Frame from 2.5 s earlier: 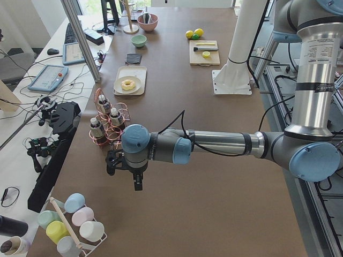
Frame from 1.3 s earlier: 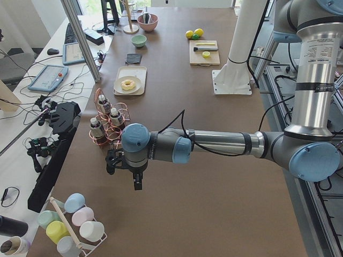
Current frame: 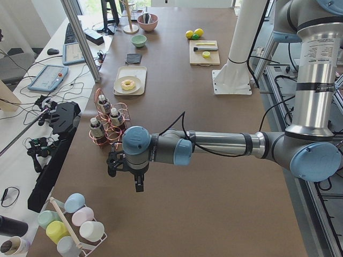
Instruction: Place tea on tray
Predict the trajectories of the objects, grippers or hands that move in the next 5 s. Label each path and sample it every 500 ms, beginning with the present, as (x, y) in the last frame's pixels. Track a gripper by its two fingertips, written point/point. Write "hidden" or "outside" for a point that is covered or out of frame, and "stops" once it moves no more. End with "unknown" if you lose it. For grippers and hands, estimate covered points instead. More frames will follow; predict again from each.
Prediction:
robot's left gripper: (140, 187)/(139, 167) (140, 187)/(140, 167) (140, 187)/(140, 167) (139, 186)/(139, 166) (137, 180)/(138, 160) (126, 138)/(134, 122) (126, 117)/(136, 103) (130, 104)/(135, 90) (127, 100)/(131, 87) (123, 105)/(127, 94) (115, 111)/(122, 100)

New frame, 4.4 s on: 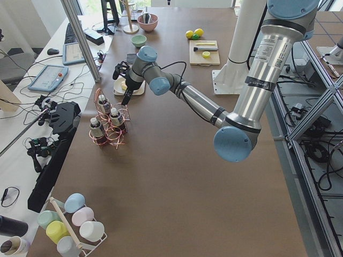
tea bottle with white cap: (118, 122) (118, 122) (118, 122) (118, 122) (118, 122) (118, 122) (117, 121) (116, 118) (115, 116) (113, 112) (112, 107)
robot's left gripper: (124, 104)/(128, 93) (117, 110)/(123, 100) (112, 113)/(118, 103) (108, 114)/(114, 105) (108, 114)/(114, 106) (110, 115)/(115, 107) (110, 116)/(115, 109) (110, 113)/(113, 109) (108, 109)/(111, 105) (105, 104)/(108, 100) (103, 95)/(106, 91)

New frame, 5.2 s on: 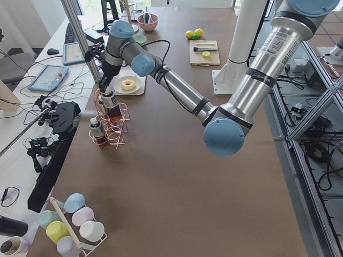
tea bottle with white cap: (111, 105) (132, 88) (151, 73) (160, 66) (165, 67) (170, 68) (172, 70) (173, 71) stops
robot's left gripper: (104, 90)/(107, 86) (123, 69)/(125, 65) (144, 62)/(145, 58) (158, 55)/(158, 51) (169, 55)/(170, 52) (171, 57)/(171, 54) (170, 60)/(170, 57) (171, 61)/(171, 58) (171, 63)/(171, 60) (171, 64)/(171, 59) (171, 61)/(171, 53)

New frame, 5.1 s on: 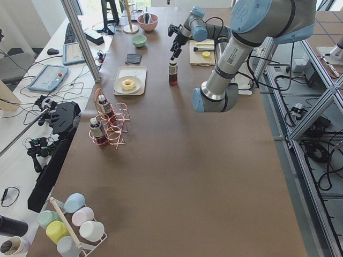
robot's left gripper: (170, 60)/(170, 52) (154, 61)/(155, 53) (128, 75)/(133, 68) (112, 101)/(115, 92) (100, 132)/(103, 121) (110, 163)/(112, 149) (125, 172)/(127, 154) (125, 171)/(127, 154) (125, 172)/(127, 154) (122, 178)/(125, 160) (122, 179)/(125, 161)
robot's right gripper: (169, 7)/(170, 3) (167, 6)/(167, 2) (160, 5)/(161, 2) (152, 13)/(153, 10) (150, 26)/(150, 23) (154, 36)/(155, 31) (159, 41)/(161, 35) (168, 49)/(171, 43) (175, 59)/(176, 52) (172, 61)/(173, 54) (172, 63)/(172, 57)

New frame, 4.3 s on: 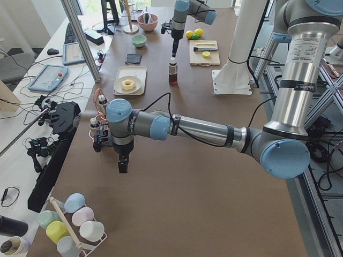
tea bottle with white cap: (173, 73) (173, 73) (173, 73) (171, 71) (166, 67) (160, 63) (152, 56) (133, 54) (131, 59) stops
robot's left gripper: (124, 174)/(126, 157) (122, 179)/(125, 161) (122, 179)/(125, 161) (122, 179)/(125, 161) (122, 179)/(125, 161) (122, 179)/(125, 161) (121, 177)/(124, 160) (119, 177)/(123, 159) (119, 178)/(123, 160) stops
robot's right gripper: (175, 60)/(175, 53) (172, 63)/(172, 56) (172, 64)/(173, 58) (173, 65)/(174, 60) (172, 63)/(173, 61) (165, 56)/(165, 54) (147, 45)/(148, 43) (131, 46)/(131, 44) (129, 51)/(129, 49) stops

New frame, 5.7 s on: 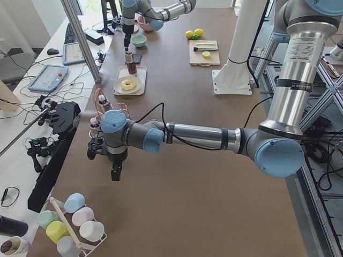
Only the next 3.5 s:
robot's right gripper: (128, 52)/(130, 46) (129, 39)/(131, 33) (146, 22)/(147, 15) (157, 9)/(156, 2) (162, 8)/(162, 3) stops

